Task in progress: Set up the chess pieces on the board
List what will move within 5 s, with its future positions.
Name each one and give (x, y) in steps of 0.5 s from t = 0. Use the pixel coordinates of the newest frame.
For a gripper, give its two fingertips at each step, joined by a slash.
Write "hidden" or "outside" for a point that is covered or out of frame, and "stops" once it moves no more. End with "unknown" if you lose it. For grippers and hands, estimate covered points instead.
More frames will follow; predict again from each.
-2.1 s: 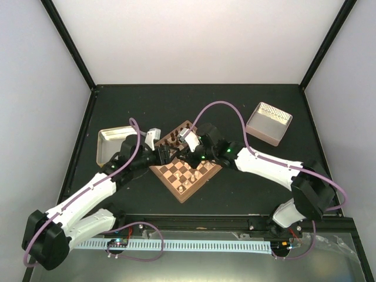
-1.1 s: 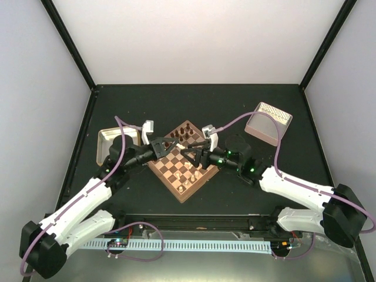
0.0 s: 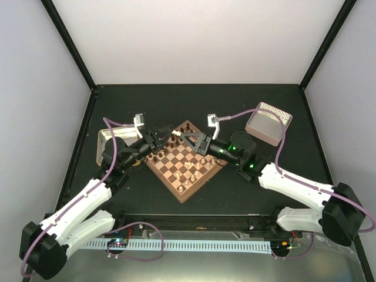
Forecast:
tall white chess piece: (177, 133) (177, 136) (186, 140) (206, 145) (207, 154) (204, 163) (203, 169) stops
left gripper: (172, 127)/(172, 133) (173, 130)/(172, 137) (172, 135)/(170, 143) (169, 143)/(166, 152) (166, 144)/(164, 153) (164, 144)/(162, 154) (162, 144)/(160, 154) (157, 145)/(156, 155) (156, 147)/(155, 157) (157, 149)/(155, 159) (160, 151)/(159, 159)
right gripper: (182, 133)/(180, 136) (180, 135)/(179, 138) (187, 140)/(186, 145) (203, 150)/(203, 156) (204, 156)/(203, 161) (204, 161)/(200, 166) (202, 164)/(196, 167) (193, 161)/(188, 164) (188, 162)/(184, 164) (188, 163)/(184, 165) (185, 160)/(183, 163)

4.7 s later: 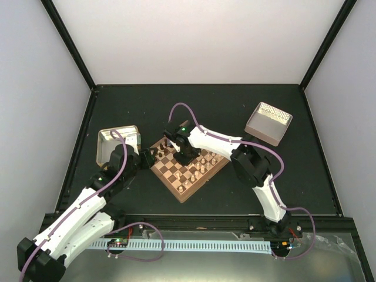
left gripper: (157, 149)/(155, 159) (162, 152)/(162, 160) (167, 156)/(169, 161) (168, 152)/(171, 159) (167, 147)/(170, 156) (167, 145)/(170, 154) (169, 147)/(171, 154) (172, 149)/(172, 153) (180, 152)/(179, 156) (189, 159)/(188, 165) (194, 168)/(191, 174)
right gripper: (188, 163)/(184, 165) (182, 158)/(181, 161) (177, 153)/(178, 158) (174, 149)/(175, 154) (171, 145)/(173, 149) (170, 143)/(171, 147) (170, 143)/(172, 147) (175, 140)/(177, 145) (191, 137)/(193, 146) (205, 138)/(206, 153) (208, 139)/(208, 154)

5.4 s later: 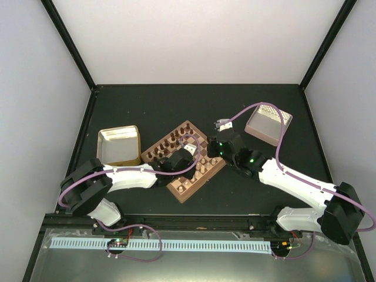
left gripper: (195, 167)/(193, 173) (195, 167)/(193, 173) (196, 167)/(193, 174) (196, 167)/(192, 175) (192, 160)/(188, 168) (183, 148)/(184, 152) (179, 145)/(182, 147) (177, 143)/(180, 146) (176, 143)/(179, 145) (175, 142)/(178, 145) (178, 146)/(181, 149)
right gripper: (208, 139)/(208, 154) (208, 139)/(208, 154) (208, 139)/(208, 154) (208, 139)/(208, 154) (200, 136)/(202, 149) (185, 130)/(187, 138) (178, 133)/(181, 139) (175, 136)/(178, 142) (174, 137)/(178, 142) (175, 138)/(177, 142) (178, 141)/(179, 144)

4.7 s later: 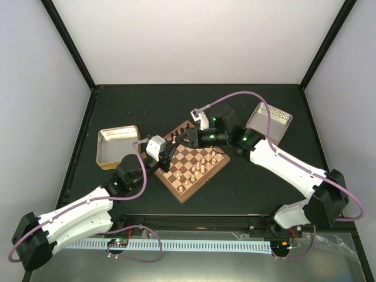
white pawn: (175, 142) (180, 148) (184, 152) (186, 153) (187, 152) hidden hidden hidden hidden hidden hidden
left gripper: (175, 142)/(178, 145) (180, 148)/(183, 151) (184, 151)/(187, 155) (183, 150)/(188, 156) (177, 148)/(185, 157) (169, 152)/(175, 157) (161, 155)/(166, 157) (161, 155)/(165, 157) (161, 155)/(165, 158) (163, 157)/(167, 159) (164, 158)/(169, 160)
right gripper: (176, 138)/(177, 142) (180, 142)/(181, 146) (183, 146)/(184, 149) (185, 147)/(186, 151) (187, 151)/(189, 154) (186, 163)/(189, 167) (185, 175)/(189, 178) (183, 176)/(188, 179) (183, 175)/(188, 178) (187, 175)/(191, 179) (190, 176)/(194, 179)

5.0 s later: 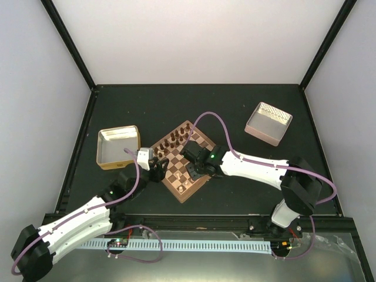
white pawn: (178, 175) (178, 175) (178, 175) (178, 175) (178, 175) hidden hidden hidden (170, 152) (170, 153) hidden
left gripper: (164, 158)/(169, 160) (164, 158)/(169, 160) (164, 158)/(169, 160) (165, 158)/(170, 160) (160, 156)/(164, 158) (154, 157)/(158, 159) (150, 158)/(155, 160) (153, 158)/(159, 161) (163, 155)/(170, 159) (167, 152)/(173, 155) (170, 151)/(173, 153)
right gripper: (190, 176)/(194, 179) (191, 177)/(195, 180) (191, 178)/(195, 182) (191, 178)/(196, 181) (184, 173)/(189, 176) (175, 175)/(180, 177) (172, 178)/(177, 179) (171, 171)/(176, 173) (170, 151)/(172, 154) (168, 148)/(170, 151) (169, 147)/(171, 152)

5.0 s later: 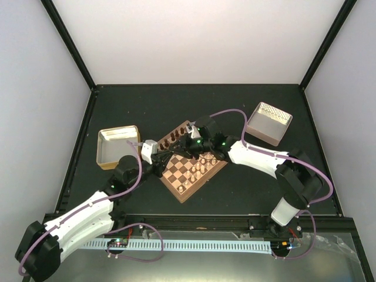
left gripper: (170, 151)/(173, 153) (177, 156)/(176, 159) (184, 175)/(181, 178) (185, 176)/(182, 179) (186, 177)/(182, 180) (186, 177)/(181, 181) (171, 152)/(167, 161) (152, 145)/(150, 156) (144, 145)/(143, 156) stops
right gripper: (169, 147)/(172, 152) (195, 132)/(197, 139) (214, 138)/(213, 149) (214, 139)/(213, 150) (214, 140)/(213, 150) (213, 140)/(212, 151) (198, 138)/(199, 149) (172, 148)/(175, 157) (158, 150)/(162, 159) stops

